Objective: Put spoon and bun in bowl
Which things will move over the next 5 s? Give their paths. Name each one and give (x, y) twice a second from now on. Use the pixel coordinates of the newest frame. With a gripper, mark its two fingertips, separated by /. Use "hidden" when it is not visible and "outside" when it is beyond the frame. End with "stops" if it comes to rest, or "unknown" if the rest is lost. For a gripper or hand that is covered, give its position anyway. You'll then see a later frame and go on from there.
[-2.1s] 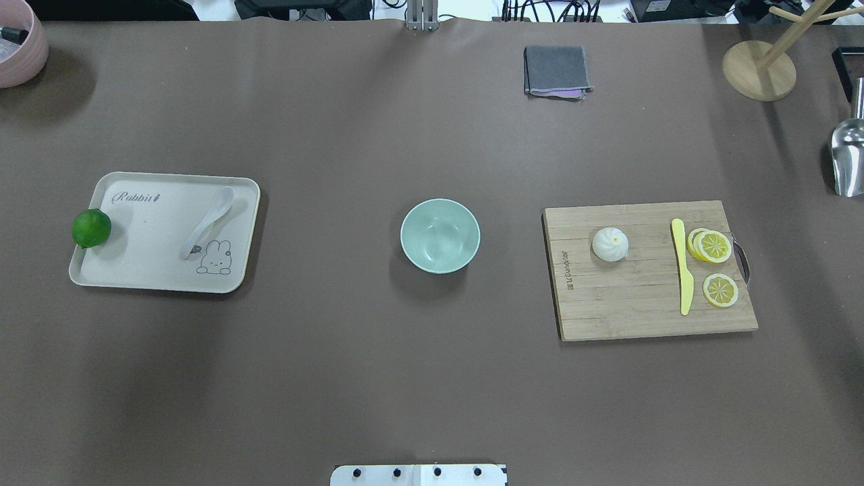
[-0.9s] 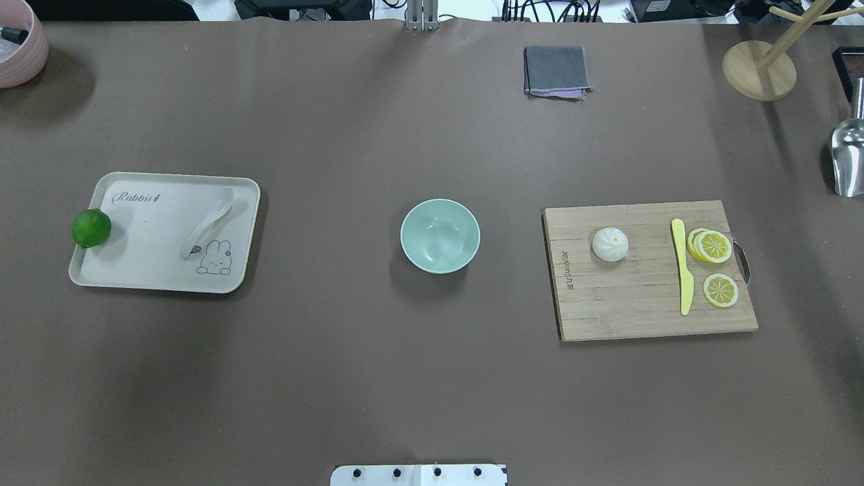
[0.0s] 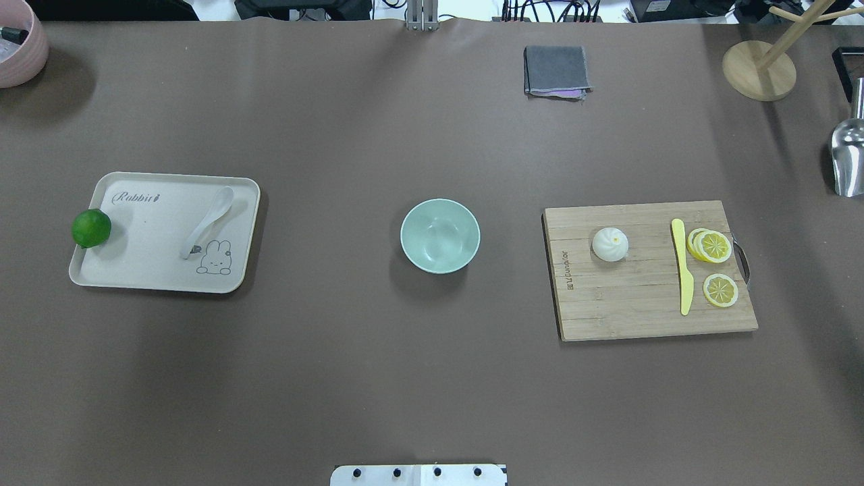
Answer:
robot's left gripper: outside outside (74, 127)/(112, 146) (200, 179)/(238, 201) (202, 193)/(238, 214) (189, 203)/(224, 222) (184, 211)/(215, 228) (187, 215)/(214, 230) (190, 216)/(214, 229) (193, 219)/(214, 229) (197, 223)/(216, 233)

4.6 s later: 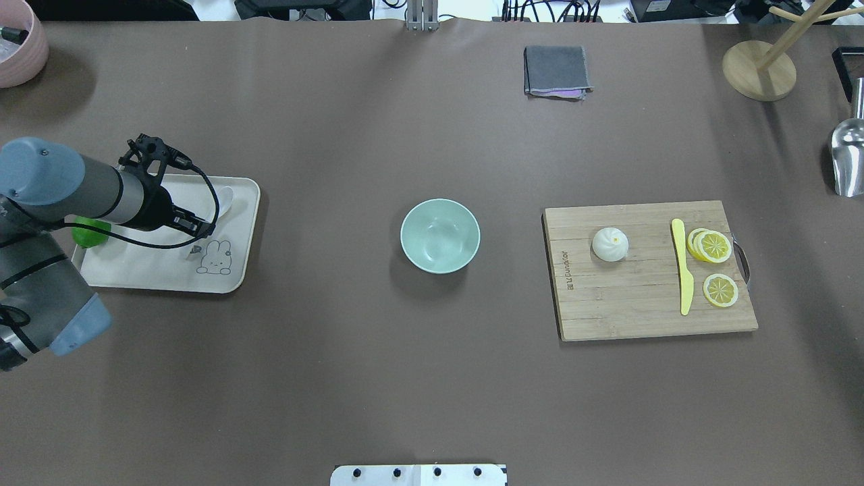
white spoon: (209, 220) (209, 220) (219, 209) (229, 196) (276, 178) (333, 185) (372, 201) (404, 216) (414, 227) (429, 241) (433, 248)
white steamed bun: (610, 244) (610, 244) (610, 244) (610, 244) (610, 244) (610, 244) (610, 244) (610, 244) (610, 244) (602, 231) (587, 220)
robot's left gripper: (193, 219)/(214, 230) (197, 223)/(216, 233) (201, 229)/(208, 232) (217, 218)/(224, 221) (273, 188)/(281, 190) (330, 201)/(338, 202) (384, 220)/(393, 222) (398, 232)/(406, 234) (409, 243)/(418, 245) (427, 253)/(436, 256) (431, 247)/(440, 251)
robot's right gripper: outside outside outside outside (796, 163)/(847, 161) (640, 216)/(690, 212) (582, 244)/(630, 239) (585, 242)/(630, 238) (595, 242)/(622, 239) (593, 222)/(605, 222) (580, 212)/(586, 211)

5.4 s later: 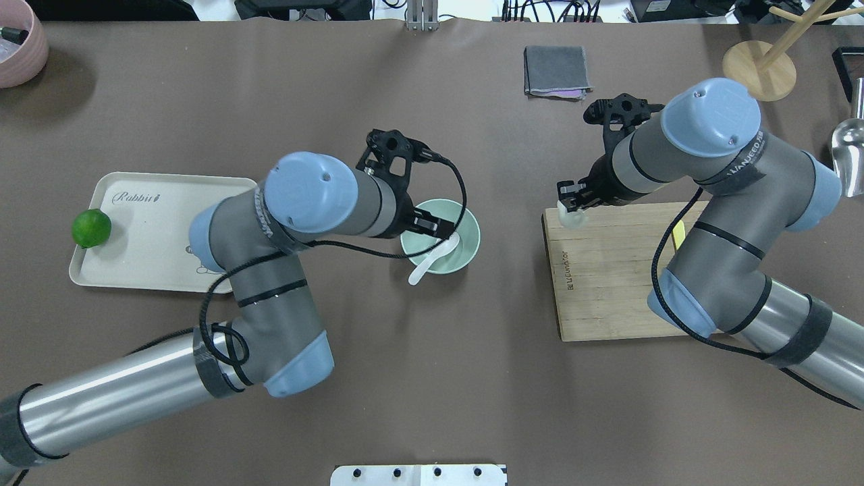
white steamed bun: (574, 211) (519, 199) (455, 207) (427, 226) stops
robot's left gripper: (401, 214)/(441, 228) (271, 135)/(317, 150) (139, 81)/(190, 91) (103, 82)/(156, 90) (90, 94)/(141, 103) (38, 82)/(88, 84) outside outside outside outside outside
robot's right gripper: (569, 207)/(575, 207) (517, 192)/(524, 192) (453, 200)/(460, 200) (421, 211)/(454, 210) (428, 201)/(480, 198) (591, 163)/(640, 149) (746, 133)/(796, 119) outside outside outside outside

